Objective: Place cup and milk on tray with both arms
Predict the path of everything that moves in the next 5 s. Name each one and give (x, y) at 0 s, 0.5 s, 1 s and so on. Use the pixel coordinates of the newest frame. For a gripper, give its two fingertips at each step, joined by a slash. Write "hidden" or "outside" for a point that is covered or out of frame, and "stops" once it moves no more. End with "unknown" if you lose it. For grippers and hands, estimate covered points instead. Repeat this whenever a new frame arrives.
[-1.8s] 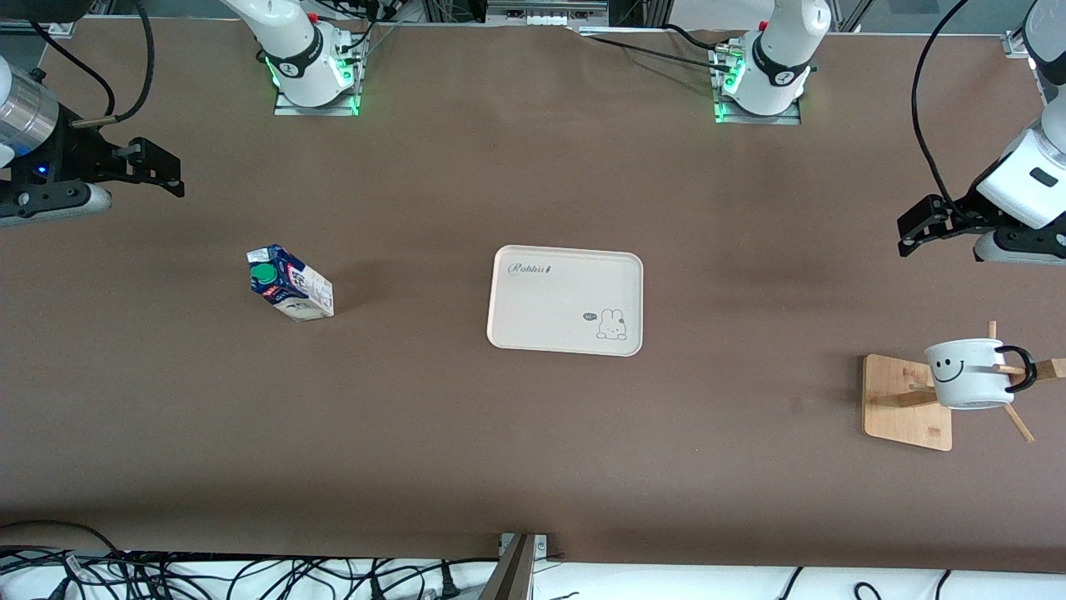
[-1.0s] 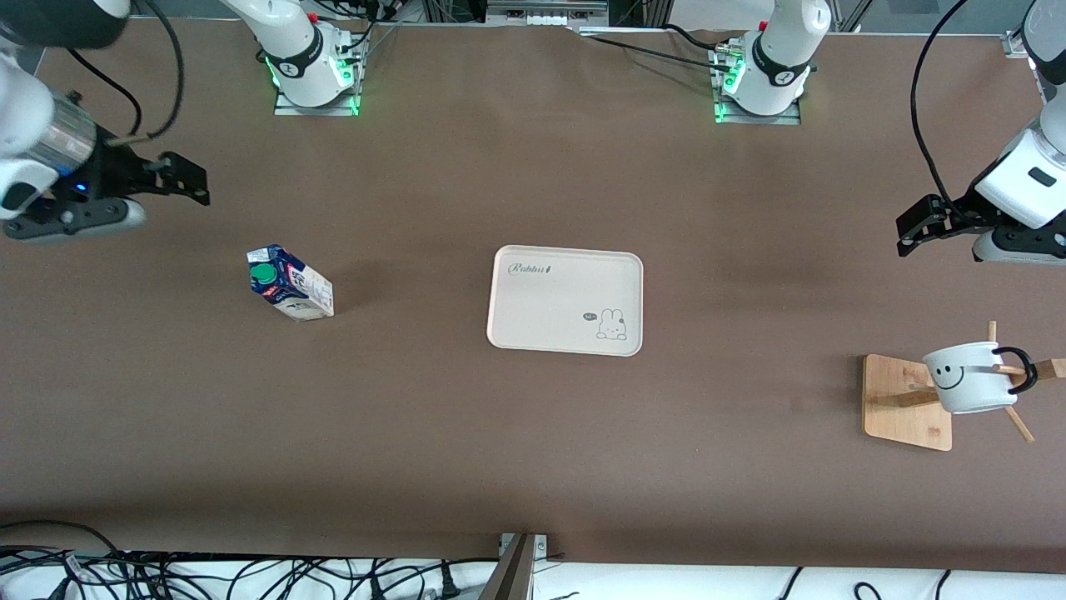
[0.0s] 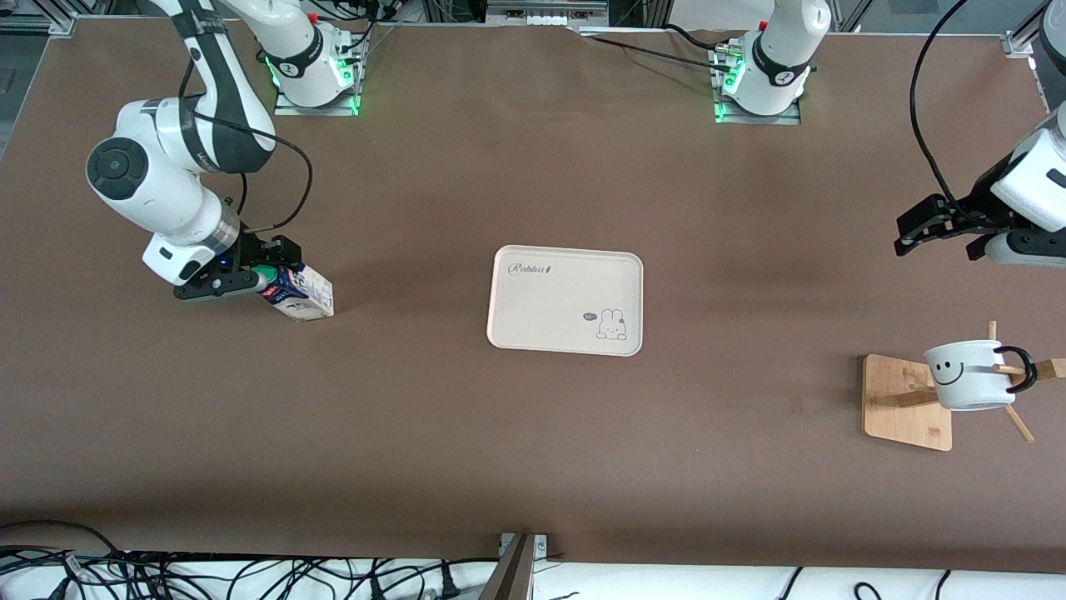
blue and white milk carton: (291, 283) (338, 283) (384, 282) (431, 282) (517, 275) (521, 280) stops
robot's left gripper: (899, 250)/(965, 255) (894, 258)/(956, 259) (888, 291)/(949, 292) (880, 279)/(935, 265) (890, 298)/(944, 281) (911, 306)/(958, 290) (920, 334)/(959, 317) (924, 360)/(955, 341) (931, 366)/(949, 355) (935, 372)/(941, 369) (936, 374)/(940, 372)
robot's right gripper: (244, 276)/(293, 268) (265, 277)/(288, 273) (287, 273)/(301, 272) (420, 267)/(429, 266) (518, 262)/(527, 262) (525, 273)/(535, 273) (508, 280)/(542, 280) (437, 264)/(492, 269) (316, 242)/(377, 245) (230, 227)/(292, 226) (172, 189)/(236, 187)

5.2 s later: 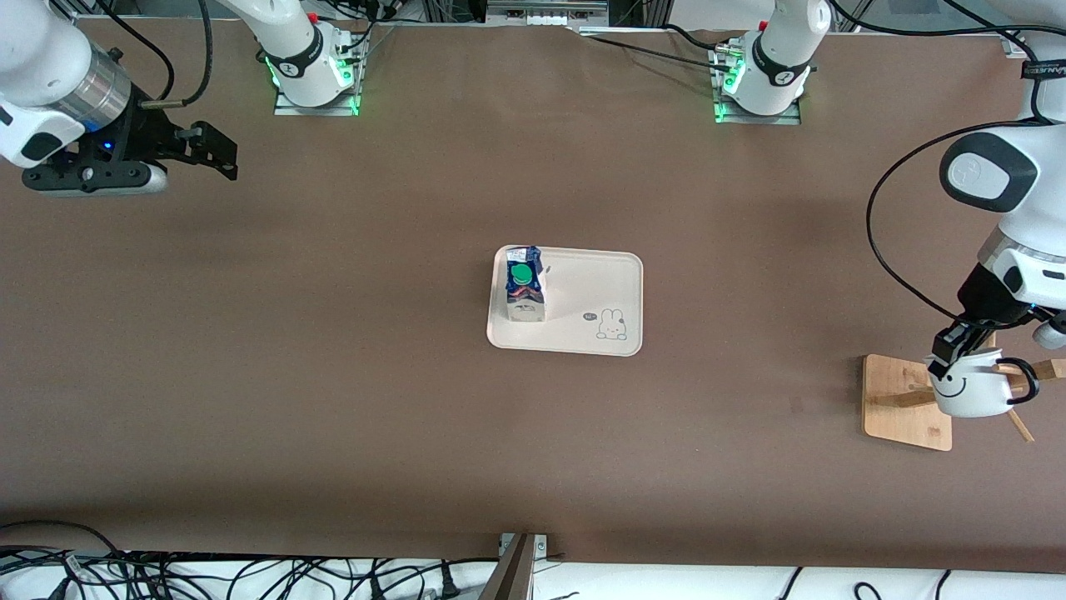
white smiley mug: (976, 383) (961, 379) (922, 369) (887, 333) (848, 277) (801, 232) (743, 223) (689, 239) (644, 264) (620, 277) (620, 277)
robot's left gripper: (935, 374)/(939, 372) (920, 368)/(924, 366) (881, 354)/(885, 353) (840, 327)/(846, 328) (821, 241)/(827, 242) (783, 187)/(789, 188) (737, 188)/(743, 190) (648, 231)/(653, 231) (616, 256)/(621, 256) (589, 261)/(594, 261) (586, 261)/(599, 262)
robot's right gripper: (167, 177)/(232, 175) (132, 178)/(197, 172) (122, 183)/(188, 178) stops

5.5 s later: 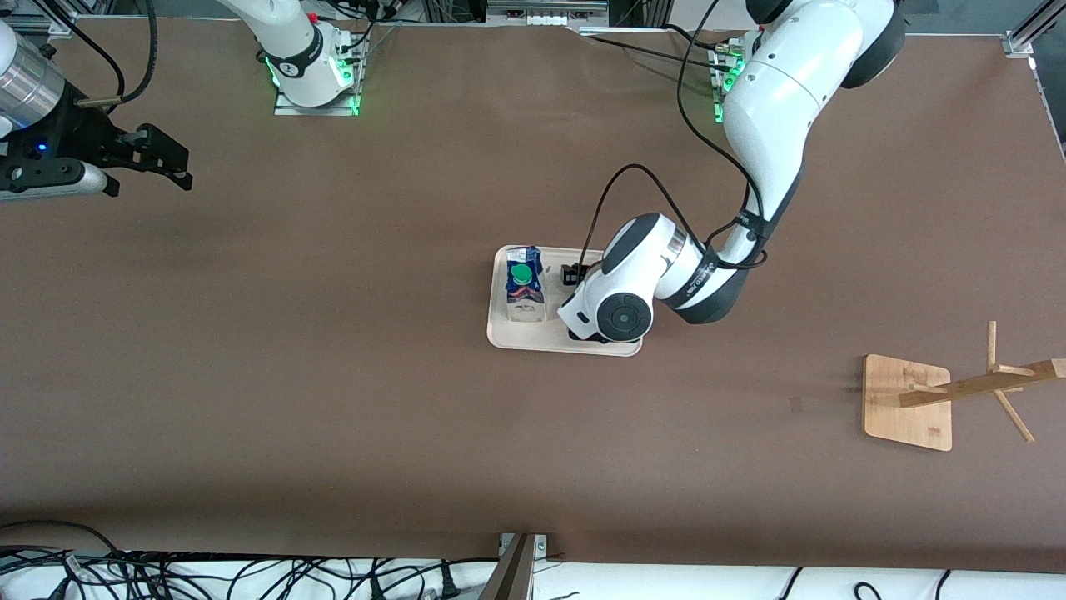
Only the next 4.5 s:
robot's left gripper: (578, 266)/(619, 268) (612, 264)/(659, 269) (700, 282)/(754, 294) (820, 285)/(887, 294) (876, 286)/(948, 288) (895, 230)/(962, 230) (883, 204)/(949, 206) (877, 214)/(942, 217) (861, 215)/(926, 217) unknown

